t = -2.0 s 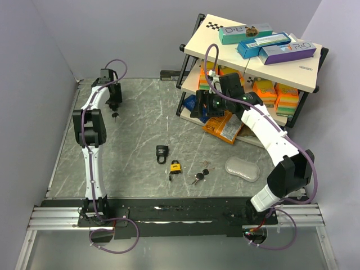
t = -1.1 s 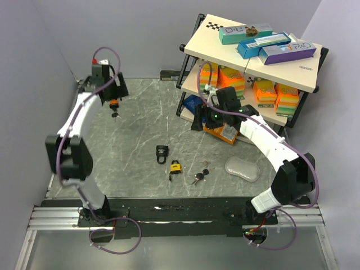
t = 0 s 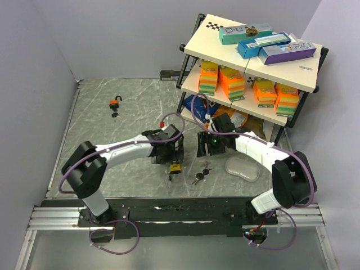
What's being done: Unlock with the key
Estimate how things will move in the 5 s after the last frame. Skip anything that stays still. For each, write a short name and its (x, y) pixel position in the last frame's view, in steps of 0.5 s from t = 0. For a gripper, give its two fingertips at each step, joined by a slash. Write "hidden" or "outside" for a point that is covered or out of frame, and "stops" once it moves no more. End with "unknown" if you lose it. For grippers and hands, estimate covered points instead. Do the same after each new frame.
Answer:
small silver keys: (206, 164) (206, 164) (206, 164) (206, 164) (204, 164) (203, 162) (199, 148) (198, 123) (197, 124) (196, 125) (196, 127)
robot's left gripper: (162, 162)/(180, 161) (166, 157)/(185, 155) (166, 156)/(184, 155) (165, 156)/(184, 154) (165, 155)/(183, 153) (168, 147)/(186, 144) (178, 131)/(194, 128) (182, 131)/(192, 118) (190, 137)/(195, 118) (195, 144)/(198, 125) (195, 144)/(197, 125)
robot's right gripper: (198, 156)/(210, 154) (202, 159)/(211, 158) (203, 161)/(210, 160) (203, 163)/(207, 162) (205, 162)/(205, 162) (204, 161)/(204, 161) (199, 140)/(199, 140) (200, 116)/(200, 116) (199, 119)/(199, 119) (193, 118)/(193, 118) (194, 118)/(194, 118)

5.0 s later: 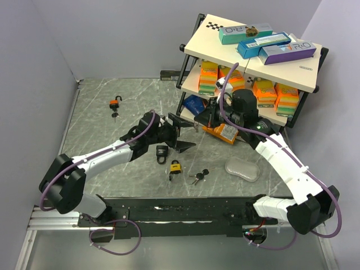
small silver keys: (196, 127) (193, 127) (189, 133) (188, 139) (187, 140) (186, 138) (188, 120) (190, 117) (191, 119) (193, 121) (191, 123)
robot's left gripper: (195, 143)/(197, 125) (189, 149)/(191, 129) (190, 147)/(192, 127) (193, 144)/(195, 127) (193, 136)/(193, 133) (193, 134)/(193, 133) (191, 108)/(191, 108) (192, 109)/(192, 109) (196, 111)/(196, 111) (198, 111)/(198, 111) (199, 110)/(200, 109)
robot's right gripper: (194, 118)/(194, 118) (194, 120)/(194, 120) (187, 128)/(187, 128) (186, 133)/(186, 133) (187, 137)/(187, 137) (189, 136)/(189, 136) (192, 129)/(200, 127) (192, 124)/(197, 123) (191, 121)/(194, 120) (191, 119)/(192, 119) (192, 118)/(192, 118)

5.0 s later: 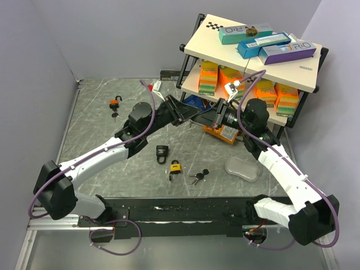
robot's left gripper: (199, 111)/(201, 109) (189, 111)/(199, 106) (186, 112)/(192, 109) (190, 112)/(192, 111) (191, 111)/(192, 111) (189, 112)/(189, 111) (188, 114)/(188, 114) (188, 113)/(188, 113) (188, 113)/(188, 113) (189, 113)/(189, 113) (177, 119)/(189, 111)
robot's right gripper: (192, 118)/(192, 118) (192, 121)/(192, 121) (191, 122)/(191, 122) (190, 123)/(190, 123) (189, 124)/(189, 124) (189, 123)/(191, 123) (190, 122)/(192, 122) (189, 122)/(190, 122) (188, 123)/(188, 123) (187, 124)/(187, 124) (194, 123)/(194, 123)

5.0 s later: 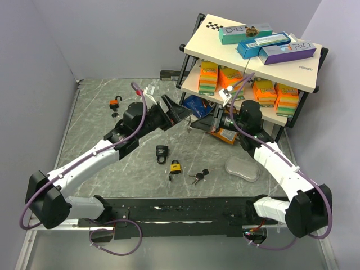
small silver keys: (190, 125) (199, 125) (207, 124) (206, 125) (206, 125) (205, 125) (200, 127) (188, 139) (182, 145) stops
yellow padlock: (175, 168) (175, 168) (175, 168) (175, 168) (176, 167) (176, 159) (179, 130) (176, 131) (177, 133) (178, 132) (177, 136)
robot's left gripper: (180, 118)/(191, 110) (165, 138)/(183, 130) (167, 162)/(186, 157) (166, 170)/(184, 167) (169, 170)/(180, 168) (176, 160)/(185, 158) (173, 131)/(181, 126) (173, 133)/(181, 127) (174, 135)/(182, 129) (176, 134)/(183, 128) (175, 138)/(182, 132)
robot's right gripper: (191, 124)/(191, 124) (207, 123)/(207, 123) (209, 124)/(209, 124) (208, 124)/(208, 124) (208, 124)/(208, 124) (208, 125)/(208, 125) (199, 128)/(199, 128) (188, 139)/(188, 139) (183, 143)/(183, 143) stops

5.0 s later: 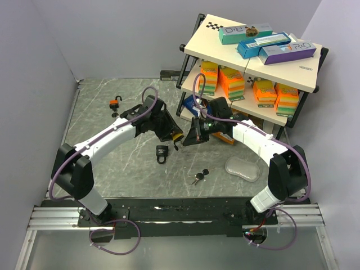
small silver keys: (181, 146) (182, 146) (183, 146) (185, 142) (186, 138) (188, 129) (190, 127) (191, 127) (191, 127) (191, 128) (191, 131)
yellow padlock: (177, 136) (178, 137) (180, 138) (182, 135) (183, 130) (185, 121) (187, 118) (188, 117) (189, 118) (190, 119) (190, 122)
robot's left gripper: (175, 138)/(182, 132) (175, 139)/(182, 133) (178, 140)/(185, 135) (182, 138)/(189, 132) (182, 132)/(188, 126) (185, 121)/(190, 116) (186, 118)/(191, 114) (188, 116)/(193, 113) (189, 116)/(194, 114) (190, 118)/(195, 115) (189, 119)/(196, 116)
robot's right gripper: (183, 144)/(183, 144) (183, 144)/(183, 144) (185, 145)/(185, 145) (188, 140)/(188, 140) (188, 134)/(188, 134) (189, 124)/(189, 124) (190, 122)/(190, 122) (191, 121)/(191, 121) (192, 122)/(192, 122) (193, 123)/(193, 123) (195, 124)/(195, 125)

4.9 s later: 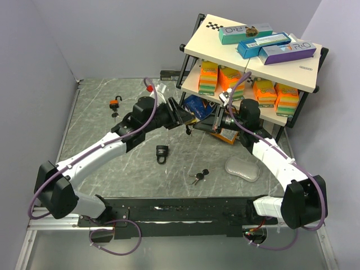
small silver keys: (192, 129) (190, 139) (190, 149) (190, 155) (185, 151) (180, 146) (176, 145) (178, 145) (179, 146) (179, 146) (176, 148)
yellow padlock: (190, 120) (190, 128) (191, 136) (192, 142) (187, 138) (182, 134) (178, 132) (180, 134) (181, 135) (182, 135) (179, 137)
robot's left gripper: (189, 119)/(195, 117) (189, 123)/(195, 120) (191, 136)/(195, 137) (192, 143)/(194, 144) (192, 141)/(193, 142) (186, 141)/(190, 141) (175, 132)/(181, 133) (179, 137)/(185, 138) (179, 134)/(184, 135) stops
robot's right gripper: (194, 125)/(194, 125) (201, 121)/(209, 122) (194, 113)/(199, 111) (188, 121)/(187, 116) (186, 128)/(185, 126) (185, 125)/(185, 125) (185, 124)/(185, 123) (184, 122)/(187, 121) (183, 123)/(184, 122) stops

